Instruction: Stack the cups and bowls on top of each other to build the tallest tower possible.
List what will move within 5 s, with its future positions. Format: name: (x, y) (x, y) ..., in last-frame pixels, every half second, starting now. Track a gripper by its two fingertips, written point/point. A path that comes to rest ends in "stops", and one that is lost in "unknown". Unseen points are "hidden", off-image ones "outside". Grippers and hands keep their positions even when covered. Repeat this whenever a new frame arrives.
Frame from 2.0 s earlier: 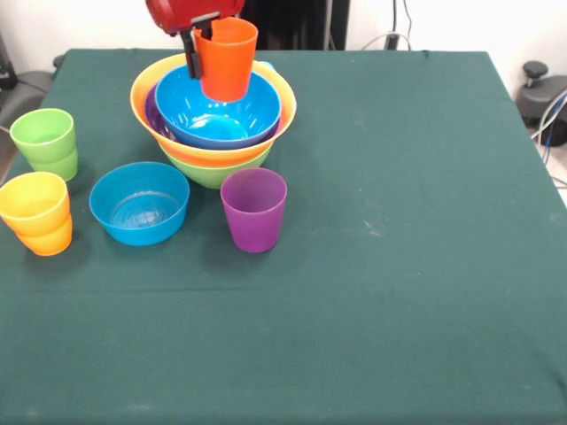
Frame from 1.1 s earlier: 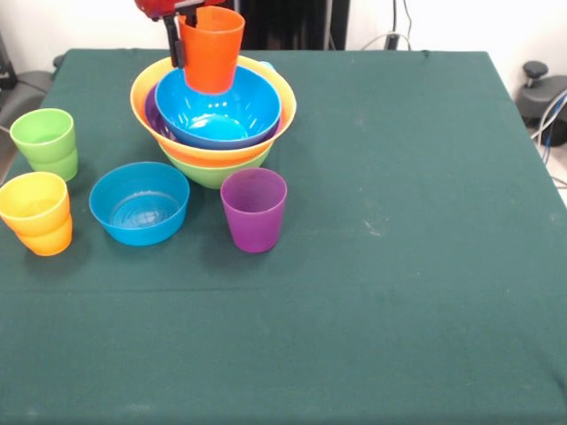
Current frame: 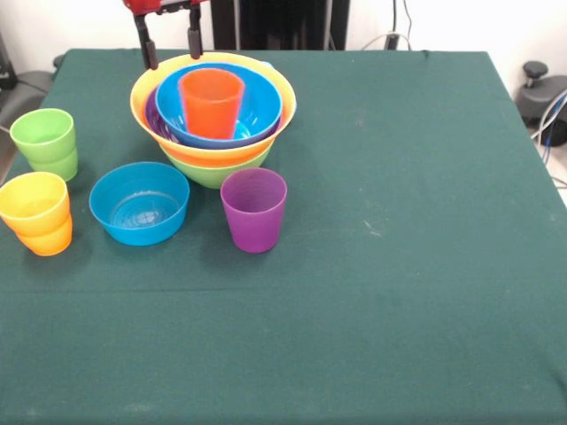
red robot gripper: (152, 69)/(197, 58) (152, 69)/(197, 58) (155, 68)/(199, 58) (178, 62)/(221, 51) (240, 56)/(280, 46) (279, 46)/(320, 36) (304, 45)/(346, 36) (316, 66)/(358, 57) (329, 99)/(371, 89) (334, 120)/(377, 109) (325, 137)/(369, 127)

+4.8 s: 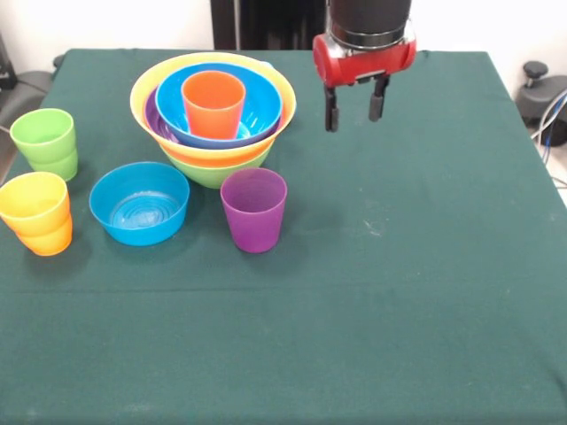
purple cup: (254, 210) (254, 210) (254, 210) (254, 210) (254, 210) (254, 210) (253, 209) (255, 208) (257, 207) (253, 201) (247, 200)
red robot gripper: (331, 131)/(375, 120) (311, 152)/(356, 143) (291, 169)/(338, 162) (278, 178)/(327, 171) (268, 186)/(317, 179) (252, 193)/(302, 188) (232, 196)/(280, 192) (232, 202)/(276, 198) (235, 202)/(278, 196) (231, 193)/(274, 189) (223, 190)/(268, 186)

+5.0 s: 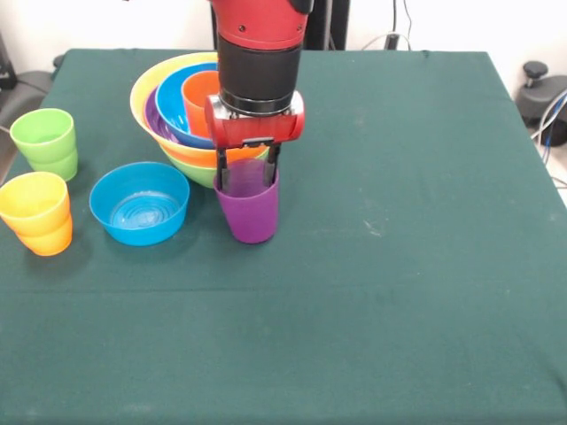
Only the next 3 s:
red robot gripper: (223, 190)/(268, 186) (228, 180)/(273, 176) (232, 171)/(277, 168) (238, 170)/(283, 166) (250, 169)/(294, 164) (262, 171)/(306, 166) (272, 175)/(315, 169)

